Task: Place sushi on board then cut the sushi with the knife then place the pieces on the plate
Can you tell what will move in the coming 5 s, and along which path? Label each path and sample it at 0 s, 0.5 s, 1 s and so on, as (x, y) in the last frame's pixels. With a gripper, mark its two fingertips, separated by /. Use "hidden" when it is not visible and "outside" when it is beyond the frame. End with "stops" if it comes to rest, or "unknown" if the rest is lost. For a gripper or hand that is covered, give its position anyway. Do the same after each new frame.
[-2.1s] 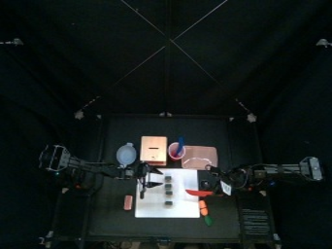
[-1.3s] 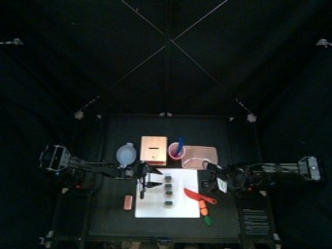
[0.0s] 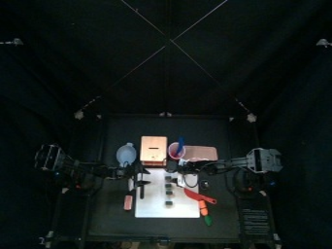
dark sushi roll piece: (168, 179) (168, 179) (168, 179) (178, 174) (189, 163) (191, 159) stops
robot's right gripper: (170, 184)/(171, 173) (166, 184)/(167, 174) (167, 183)/(167, 177) (174, 179)/(175, 173) (185, 167)/(187, 162) (188, 162)/(191, 155) (188, 162)/(191, 154) (179, 182)/(179, 172) (170, 188)/(170, 178) (167, 191)/(167, 181) (168, 191)/(168, 184)

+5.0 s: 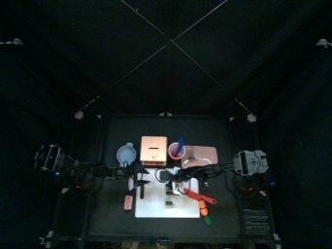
dark sushi roll piece: (168, 186) (184, 175) (200, 164) (201, 161) (201, 161) hidden (201, 161) stops
dark sushi roll piece: (169, 193) (169, 193) (169, 193) (169, 193) (169, 193) (169, 193) (169, 193) (169, 193) (175, 188) (192, 174) (208, 161)
robot's right gripper: (168, 191)/(168, 184) (182, 178)/(183, 172) (197, 168)/(199, 163) (197, 166)/(201, 159) (192, 168)/(195, 159) (179, 188)/(180, 178) (171, 200)/(170, 189) (167, 200)/(166, 189) (169, 193)/(169, 186) (187, 172)/(188, 166) (203, 163)/(206, 158)

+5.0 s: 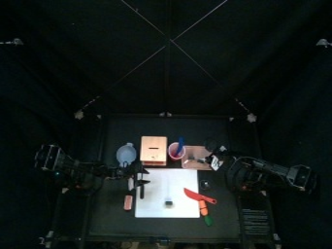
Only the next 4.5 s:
dark sushi roll piece: (169, 203) (169, 203) (169, 203) (169, 203) (169, 203) (169, 203) (169, 203) (181, 186) (194, 162) (201, 154)
robot's right gripper: (204, 163)/(206, 158) (206, 161)/(209, 157) (203, 160)/(209, 153) (187, 179)/(188, 169) (174, 203)/(173, 192) (167, 209)/(166, 197) (166, 209)/(166, 201) (175, 193)/(175, 185) (189, 165)/(192, 159) (197, 155)/(200, 149)

